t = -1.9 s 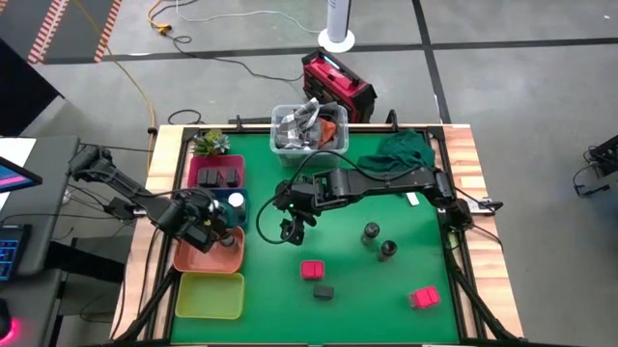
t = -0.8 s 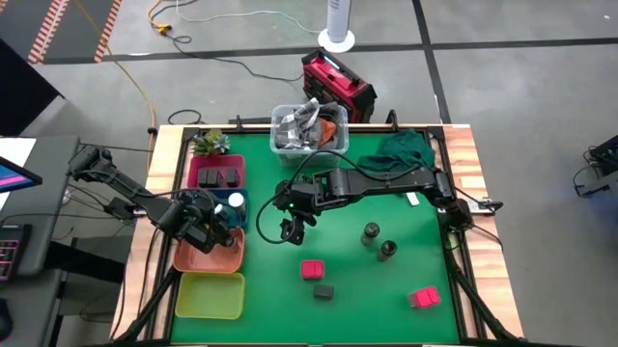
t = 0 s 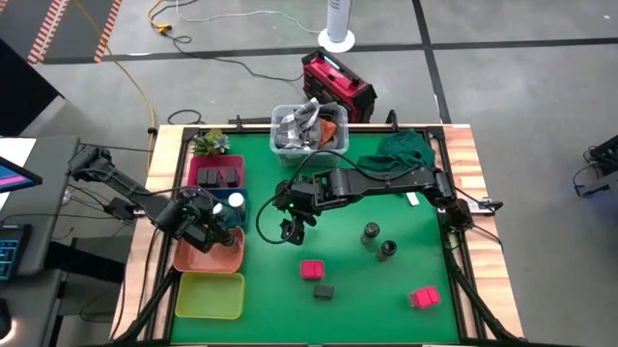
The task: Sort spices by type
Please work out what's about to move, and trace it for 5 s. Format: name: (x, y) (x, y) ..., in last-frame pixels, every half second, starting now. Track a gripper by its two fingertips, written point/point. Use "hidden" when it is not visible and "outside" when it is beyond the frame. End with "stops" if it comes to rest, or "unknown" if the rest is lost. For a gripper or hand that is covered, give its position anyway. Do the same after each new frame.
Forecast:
robot's left gripper: (210, 204)/(222, 215) (207, 201)/(219, 212) (209, 199)/(221, 212) (231, 203)/(240, 218) (247, 232)/(249, 249) (263, 246)/(264, 265) stops
robot's right gripper: (281, 225)/(287, 205) (278, 224)/(285, 204) (275, 224)/(281, 203) (275, 224)/(281, 204) (295, 238)/(299, 216) (301, 266)/(302, 243) (324, 282)/(323, 259) (322, 280)/(322, 258) (317, 281)/(316, 259) (315, 280)/(315, 258) (313, 275)/(313, 258)

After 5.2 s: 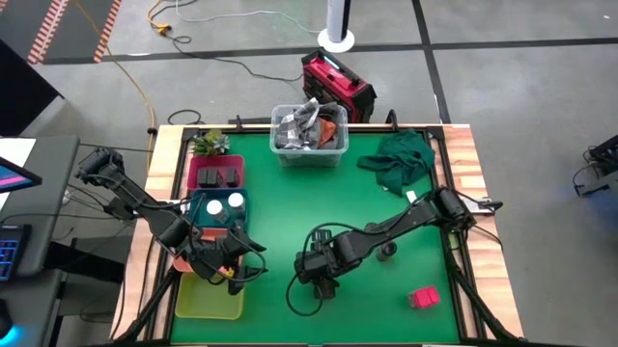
pink-lidded spice container: hidden hidden hidden hidden (284, 254) (282, 254) (277, 254) (275, 254) (272, 251) (255, 266) (242, 276)
robot's left gripper: (266, 251)/(267, 269) (265, 250)/(267, 269) (265, 250)/(266, 269) (265, 253)/(266, 272) (267, 252)/(267, 271) (273, 237)/(275, 257) (276, 242)/(278, 264) (276, 246)/(277, 261) (273, 243)/(274, 258) (256, 249)/(256, 263) (220, 291)/(217, 306)
robot's right gripper: (315, 276)/(315, 258) (312, 280)/(312, 261) (319, 278)/(318, 257) (318, 275)/(317, 258) (300, 263)/(300, 246) (292, 260)/(292, 242) (286, 261)/(287, 243) (284, 261)/(285, 243) (282, 261)/(283, 240) (283, 246)/(285, 221) (284, 243)/(287, 218)

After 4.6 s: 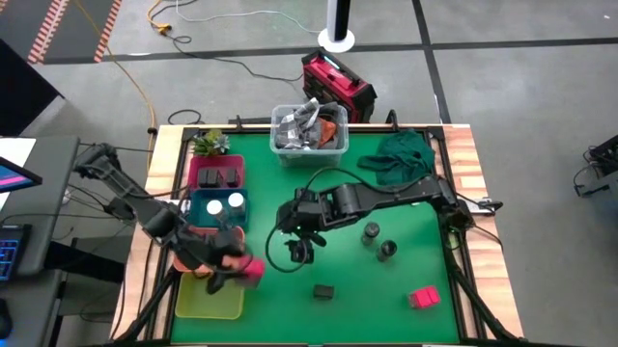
pink-lidded spice container: (251, 270) (240, 277) (229, 285) (218, 292) (214, 293) stops
robot's left gripper: (250, 260)/(248, 274) (217, 288)/(214, 303) (215, 285)/(215, 299) (214, 287)/(216, 302) (207, 291)/(208, 306) (202, 289)/(204, 305) (195, 291)/(198, 311) (186, 292)/(189, 312) (191, 279)/(193, 297) (226, 235)/(233, 251) (248, 226)/(256, 243)
robot's right gripper: (286, 243)/(288, 218) (284, 244)/(287, 219) (285, 246)/(287, 221) (285, 247)/(287, 222) (284, 247)/(287, 222) (284, 247)/(287, 222) (282, 244)/(285, 219) (278, 239)/(281, 215) (278, 241)/(281, 217) (281, 250)/(287, 227) (321, 260)/(321, 237)

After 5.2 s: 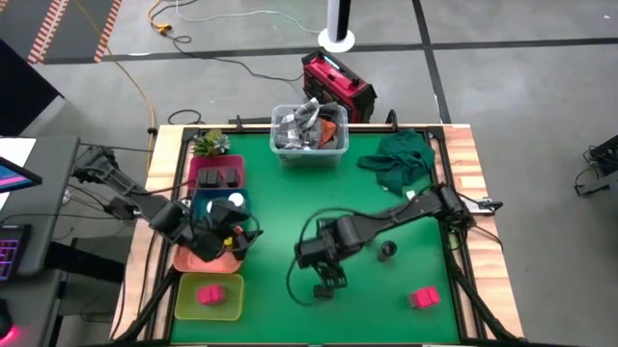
black spice tin: (323, 292) (323, 292) (323, 292) (323, 292) (323, 292) (323, 292) (323, 292) (323, 289) (321, 274) (309, 249) hidden
robot's left gripper: (253, 216)/(262, 231) (278, 220)/(284, 240) (307, 263)/(307, 283) (324, 273)/(323, 295) (327, 281)/(325, 302) (322, 281)/(318, 299) (321, 285)/(318, 297) (321, 283)/(319, 293) (319, 269)/(319, 279) (304, 239)/(305, 249) (291, 223)/(294, 232)
robot's right gripper: (325, 270)/(323, 246) (327, 260)/(323, 235) (351, 233)/(355, 211) (358, 213)/(367, 193) (362, 200)/(372, 180) (364, 205)/(374, 185) (359, 205)/(369, 185) (359, 205)/(369, 185) (359, 205)/(368, 185) (354, 204)/(364, 184) (354, 202)/(364, 181)

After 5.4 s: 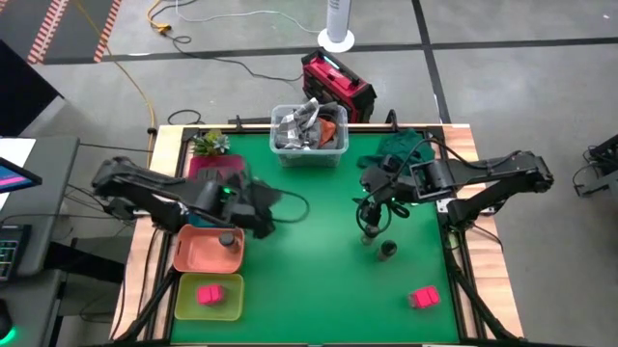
robot's left gripper: (266, 195)/(271, 203) (227, 167)/(235, 171) (212, 164)/(221, 166) (207, 159)/(216, 159) (212, 160)/(221, 160) (214, 156)/(224, 157) (220, 155)/(229, 156) (222, 163)/(230, 165) (222, 165)/(230, 168) (220, 167)/(227, 172) (221, 170)/(228, 175)

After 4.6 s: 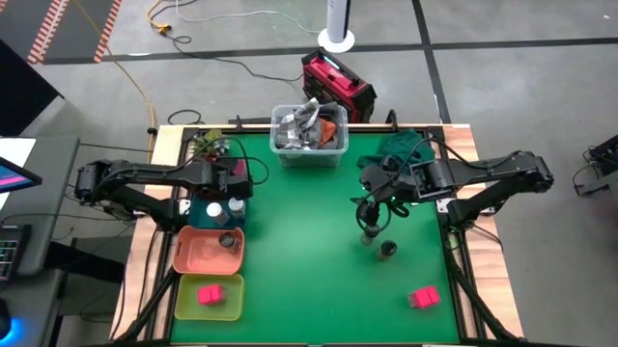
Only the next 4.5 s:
magenta tray: (218, 176) (221, 177) (225, 177) (227, 177) (229, 176) stops
robot's left gripper: (219, 168)/(227, 172) (221, 171)/(228, 177) (226, 174)/(233, 179) (222, 177)/(230, 179) (223, 178)/(235, 181) (233, 164)/(246, 170) (283, 188)/(289, 200) (291, 207)/(297, 218) (288, 212)/(295, 224) (291, 213)/(296, 226)
robot's right gripper: (350, 199)/(360, 180) (350, 200)/(360, 180) (350, 202)/(360, 182) (350, 203)/(360, 183) (350, 204)/(360, 183) (350, 204)/(360, 183) (360, 217)/(367, 197) (368, 238)/(376, 218) (370, 240)/(380, 220) (367, 245)/(373, 228)

